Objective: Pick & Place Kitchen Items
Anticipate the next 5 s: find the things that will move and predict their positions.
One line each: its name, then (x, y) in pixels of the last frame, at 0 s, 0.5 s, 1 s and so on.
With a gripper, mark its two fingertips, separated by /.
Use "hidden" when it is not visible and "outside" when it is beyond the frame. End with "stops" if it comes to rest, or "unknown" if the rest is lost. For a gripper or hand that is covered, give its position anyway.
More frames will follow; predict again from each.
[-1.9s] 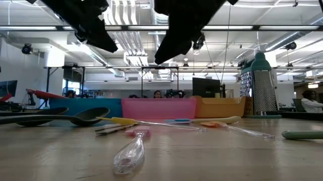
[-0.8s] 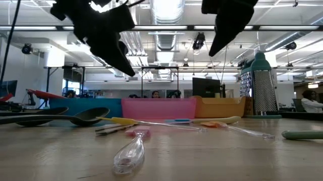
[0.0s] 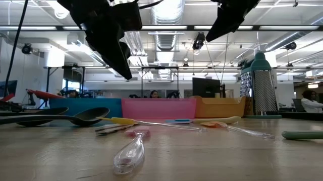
yellow spatula with clear handle: (149, 124) (151, 113) (152, 113) (153, 118) (154, 115) (151, 117) (148, 120) (149, 122) (152, 121) (148, 111) (152, 78)
knife with dark striped handle: (116, 129) (119, 129) (121, 128) (121, 128) (120, 128) (122, 129) (124, 129) stops
robot's left gripper: (131, 78)/(127, 72) (129, 100)/(125, 98) (123, 122)/(114, 124) (118, 122)/(108, 125) (115, 123)/(111, 124) (112, 124)/(111, 124) (120, 117)/(114, 118) (125, 117)/(114, 119) (126, 127)/(118, 131) (124, 126)/(123, 127) (125, 92)/(125, 92)
robot's right gripper: (207, 39)/(207, 41) (210, 44)/(210, 45) (212, 50)/(212, 51) stops

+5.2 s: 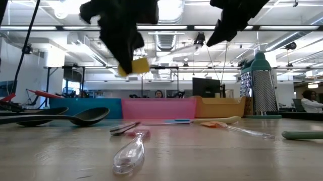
yellow spatula with clear handle: (156, 60) (156, 58) (156, 56) (155, 54) (155, 54) (165, 56) (184, 59) (201, 67) (211, 86) (218, 101) (223, 106)
robot's left gripper: (132, 72)/(131, 72) (136, 65)/(135, 65) (134, 66)/(133, 66) (132, 66)/(132, 66) (132, 66)/(131, 66) (130, 68)/(128, 67) (136, 72)/(135, 73) (154, 52)/(155, 52) (152, 51)/(153, 51) (156, 46)/(157, 46) (155, 49)/(155, 50)
robot's right gripper: (208, 43)/(208, 45) (198, 31)/(196, 34) (185, 41)/(183, 44) (182, 48)/(179, 51) (178, 50)/(178, 50) (188, 55)/(188, 55) (206, 60)/(206, 60) (217, 67)/(217, 67) (223, 85)/(223, 85) (221, 99)/(221, 99) (224, 107)/(224, 107)

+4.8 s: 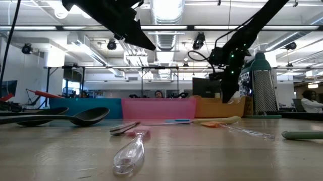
robot's left gripper: (155, 49)/(155, 49) (154, 50)/(155, 51) (155, 50)/(155, 50) (155, 50)/(155, 50) (154, 50)/(155, 50) (123, 70)/(123, 70) (67, 59)/(68, 58) (4, 65)/(4, 64) outside outside outside
robot's right gripper: (223, 105)/(223, 105) (223, 106)/(223, 106) (213, 80)/(213, 80) (209, 43)/(209, 44) (218, 11)/(218, 12) outside (231, 12)/(230, 12) (228, 14)/(228, 14) (227, 12)/(227, 13) stops

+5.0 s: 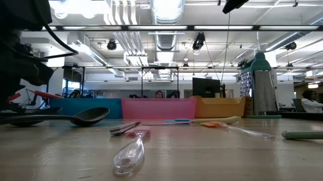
black serving spoon: (27, 116) (39, 111) (71, 87) (102, 55) (77, 48) (74, 69) (71, 84) (68, 90) (68, 92) (68, 94) (67, 96)
robot's left gripper: outside outside (85, 93)/(84, 93) (117, 54)/(116, 55) (91, 52)/(91, 53) (87, 76)/(87, 77) (88, 93)/(87, 94) (85, 100)/(85, 101) (86, 101)/(86, 102) (88, 102)/(88, 103) (88, 102)/(88, 104)
robot's right gripper: (225, 12)/(225, 13) (224, 11)/(224, 11) (222, 9)/(222, 9) (222, 11)/(222, 11) (225, 20)/(225, 20) (221, 22)/(221, 22) (222, 25)/(222, 25) stops

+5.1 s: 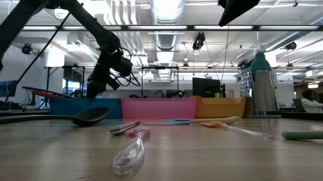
green-handled knife: (305, 135) (305, 135) (305, 135) (305, 135) (305, 135) (305, 135) (305, 135) (305, 135) (305, 135) (305, 135) (307, 116)
robot's left gripper: (88, 102)/(88, 104) (83, 89)/(83, 92) (95, 82)/(95, 85) (116, 72)/(116, 75) (141, 73)/(142, 75) (145, 73)/(147, 75) (147, 76)/(147, 78) stops
robot's right gripper: (221, 26)/(221, 26) (219, 25)/(219, 25) (219, 25)/(219, 25) (219, 25)/(219, 25) (234, 31)/(234, 31) (269, 28)/(268, 28) outside outside outside outside outside

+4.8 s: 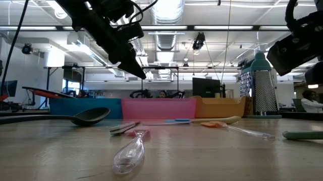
green-handled knife: (306, 135) (307, 89) (292, 59) (261, 68) (240, 63) (230, 59) (225, 61) (218, 63) (215, 62) stops
robot's left gripper: (146, 76)/(146, 78) (146, 76)/(146, 78) (148, 74)/(149, 75) (155, 66)/(154, 66) (167, 56)/(166, 55) (182, 61)/(182, 63) (191, 55)/(192, 57) (189, 60)/(189, 62) (190, 58)/(191, 60) (185, 63)/(185, 65) (185, 64)/(185, 65)
robot's right gripper: outside outside (310, 65)/(308, 65) (265, 75)/(263, 75) (235, 64)/(235, 64) (227, 63)/(227, 62) (219, 61)/(218, 61) (217, 71)/(216, 71) (209, 63)/(208, 63) (212, 63)/(211, 63) (211, 63)/(211, 63)

